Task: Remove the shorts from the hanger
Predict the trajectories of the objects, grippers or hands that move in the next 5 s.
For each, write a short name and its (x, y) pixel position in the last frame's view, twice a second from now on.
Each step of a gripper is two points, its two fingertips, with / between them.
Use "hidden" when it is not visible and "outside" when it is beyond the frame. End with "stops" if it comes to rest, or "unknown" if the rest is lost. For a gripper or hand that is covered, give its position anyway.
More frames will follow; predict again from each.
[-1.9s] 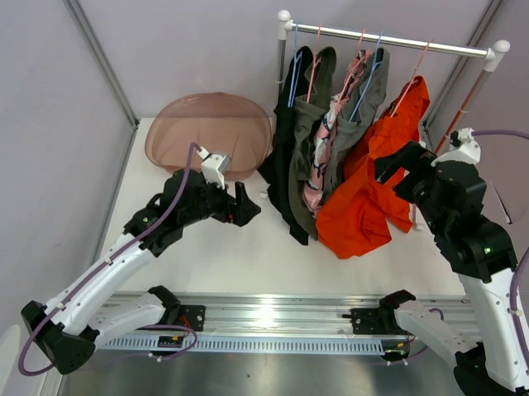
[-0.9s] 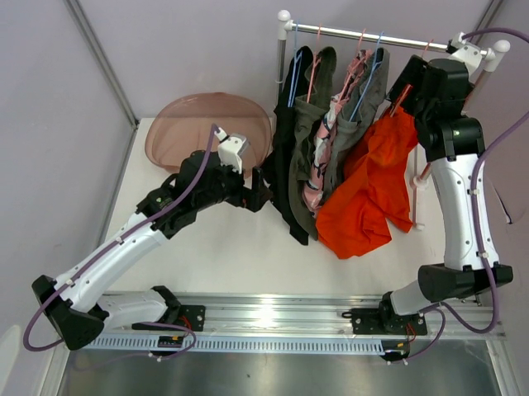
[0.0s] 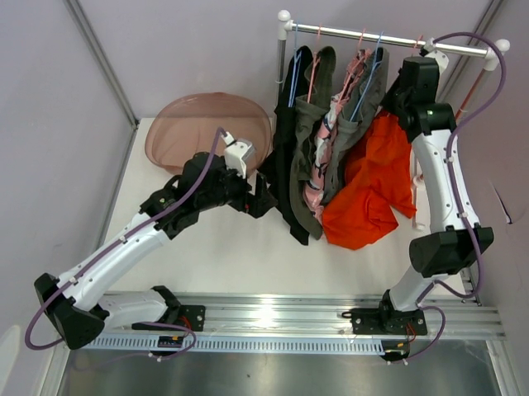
orange shorts: (377, 171) (380, 159) (383, 167) (385, 171) (369, 174) (366, 177) (348, 215) (299, 252) (221, 163) (201, 126) (199, 128)
gray shorts: (354, 126) (352, 136) (351, 139) stops
pink wire hanger: (402, 91) (416, 86) (419, 100) (424, 109) (420, 111) (406, 138) (401, 142) (410, 116) (420, 104) stops
robot's left gripper: (253, 188)/(277, 202) (307, 193)/(325, 221) (353, 213)/(367, 246) (374, 217)/(374, 217) (327, 254)/(327, 254) (347, 243)/(347, 243) (339, 201)/(339, 201) (255, 171)/(255, 171) (195, 80)/(195, 80) (189, 29)/(189, 29) (191, 48)/(191, 48)
robot's right gripper: (392, 99)/(392, 99) (402, 93)/(402, 93) (394, 118)/(394, 118) (398, 122)/(398, 122) (411, 109)/(411, 109) (392, 131)/(392, 131) (396, 126)/(396, 126) (392, 116)/(392, 116) (410, 96)/(410, 96) (408, 104)/(408, 104) (406, 99)/(406, 99)

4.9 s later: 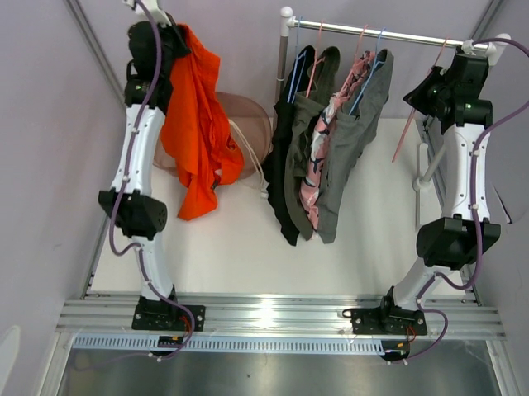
orange shorts: (198, 125) (208, 150) stops
gray shorts: (350, 141) (350, 141) (350, 141) (350, 141) (350, 141) (350, 141) (350, 141) (350, 141) (354, 140) (365, 143) (368, 153)
pink shark-print shorts: (326, 140) (326, 140) (328, 140) (329, 140) (330, 140) (330, 140) (330, 140) (330, 140) (332, 142) (340, 140) (342, 142)
blue wire hanger: (368, 79) (367, 82) (368, 82) (369, 82) (369, 82) (369, 82) (369, 82) (371, 82) (381, 82) (396, 96) (399, 110)
robot's left gripper: (184, 31)/(184, 31) (197, 105)/(220, 97) (173, 68)/(202, 59) (193, 123)/(222, 119) (198, 139)/(226, 139) (201, 143)/(229, 143) (201, 143)/(229, 144) (203, 145)/(230, 146) (265, 164)/(282, 185) (329, 186)/(343, 216) (354, 183)/(369, 213)
robot's right gripper: (406, 99)/(406, 99) (398, 103)/(416, 116) (398, 102)/(423, 121) (357, 84)/(384, 100) (347, 95)/(359, 101) (351, 87)/(378, 101) (358, 86)/(378, 96) (360, 95)/(360, 95) (368, 96)/(368, 96) (385, 101)/(385, 101) (380, 124)/(380, 124)

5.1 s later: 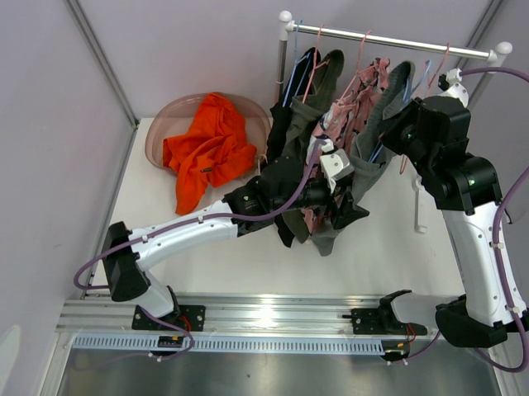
gray shorts: (369, 154) (372, 167) (362, 180) (370, 154) (374, 155) (372, 157) (350, 192) (354, 198) (349, 198) (174, 174) (185, 155)
pink wire hanger: (425, 109) (451, 104) (456, 97) (460, 101) (454, 97) (455, 99) (454, 109) (457, 110) (453, 110) (448, 109) (444, 108)
blue wire hanger: (399, 112) (401, 118) (384, 125) (403, 110) (409, 111) (409, 112) (408, 122) (403, 147) (405, 114) (412, 98) (415, 94)
robot's left gripper: (354, 184)/(369, 212) (357, 192)/(357, 192) (338, 200)/(338, 201) (334, 223)/(334, 224) (327, 209)/(345, 236) (363, 205)/(364, 206) (320, 262)/(320, 262) (360, 208)/(360, 208) (336, 220)/(336, 220) (173, 45)/(173, 45) (217, 63)/(217, 63)
robot's right gripper: (381, 124)/(381, 124) (386, 124)/(386, 124) (368, 137)/(368, 137) (388, 117)/(388, 117) (393, 119)/(393, 119) (392, 119)/(392, 119) (410, 111)/(410, 111) (396, 135)/(396, 135) (399, 104)/(399, 104) (404, 91)/(404, 91) (411, 92)/(411, 92)

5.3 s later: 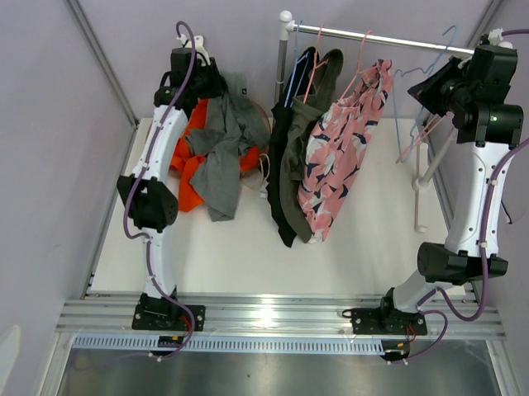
pink shark-print shorts: (341, 149) (341, 149) (341, 149) (341, 149) (341, 149) (341, 149) (346, 146) (356, 148) (358, 156) (359, 162) (360, 166)
pink wire hanger: (442, 107) (439, 105) (444, 107) (454, 111) (461, 107) (453, 108) stops
blue wire hanger: (417, 94) (415, 98) (413, 103) (406, 102) (403, 101) (414, 103) stops
pink wire hanger: (357, 80) (357, 80) (357, 80) (357, 80) (357, 80) (359, 80) (371, 75) (386, 77) (385, 88) (385, 95) (391, 94)
robot's left gripper: (217, 88)/(225, 86) (200, 105)/(226, 98) (185, 83)/(215, 75) (196, 121)/(225, 118) (200, 114)/(229, 114) (197, 116)/(225, 114) (213, 116)/(237, 119) (293, 154)/(303, 180) (301, 176)/(318, 199) (316, 179)/(332, 204) (339, 202)/(339, 202)
robot's right gripper: (412, 90)/(412, 90) (409, 91)/(409, 91) (403, 91)/(426, 113) (405, 89)/(432, 112) (339, 84)/(365, 101) (345, 77)/(354, 84) (346, 81)/(346, 81) (376, 71)/(376, 71) (360, 97)/(360, 97) (369, 97)/(369, 97) (377, 93)/(377, 93)

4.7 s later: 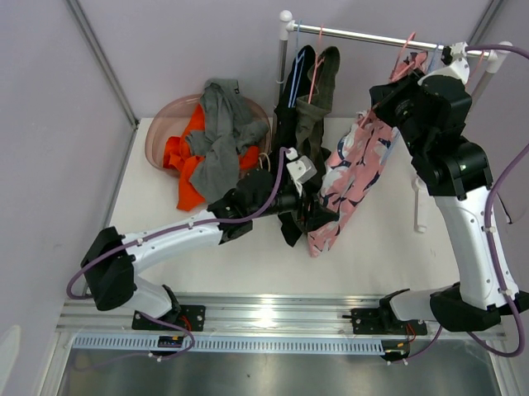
pink shark-print shorts: (361, 160) (360, 171) (359, 195) (373, 183) (368, 195) (358, 207) (290, 247) (274, 270) (266, 233) (210, 149) (206, 122)
blue wire hanger: (410, 104) (420, 105) (425, 105) (451, 97) (416, 133) (379, 170) (340, 227) (326, 258) (325, 250) (322, 260) (322, 260)
pink wire hanger: (389, 92) (393, 96) (394, 103) (412, 115) (379, 135) (365, 135) (384, 103) (394, 82) (383, 83) (396, 91) (392, 89)
robot's left gripper: (326, 193)/(339, 215) (334, 214)/(334, 214) (322, 261)/(322, 261) (336, 224)/(336, 224) (335, 231)/(335, 231) (340, 164)/(340, 164) (289, 209)/(289, 209) (277, 233)/(277, 233) (251, 175)/(251, 175) (205, 31)/(205, 31) (193, 12)/(193, 12)
robot's right gripper: (375, 89)/(375, 89) (380, 94)/(380, 94) (384, 98)/(384, 98) (441, 79)/(441, 79) (403, 104)/(403, 104) (354, 116)/(354, 116) (376, 90)/(376, 90) (389, 68)/(389, 68) (375, 91)/(390, 114) (385, 132)/(403, 152) (371, 177)/(389, 195)

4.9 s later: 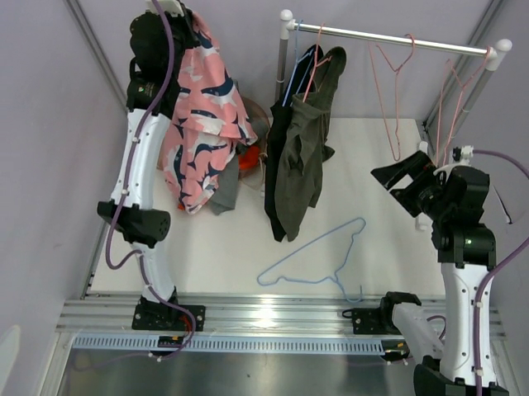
pink shark-print shorts: (205, 120) (209, 133) stops
blue wire hanger: (322, 260) (322, 260) (322, 260) (322, 260) (322, 260) (322, 260) (308, 257) (311, 255) (340, 243) (359, 217) (343, 201)
pink wire hanger: (393, 89) (391, 90) (390, 88) (395, 91) (393, 92) (398, 95) (396, 95) (392, 97) (386, 99) (390, 99) (393, 96)
robot's left gripper: (191, 14)/(191, 14) (193, 76)/(219, 69) (207, 87)/(241, 92) (263, 225)/(283, 249) (273, 270)/(289, 295) (282, 272)/(297, 295) (294, 286)/(297, 291) (294, 294)/(294, 294) (326, 252)/(326, 252) (326, 210)/(326, 210) (315, 206)/(315, 206)
robot's right gripper: (374, 171)/(392, 189) (356, 195)/(374, 207) (327, 237)/(352, 248) (339, 217)/(364, 232) (345, 214)/(370, 230) (348, 220)/(373, 236) (348, 222)/(373, 238) (353, 226)/(378, 242) (368, 216)/(393, 235) (403, 206)/(424, 227) (425, 205)/(437, 212)

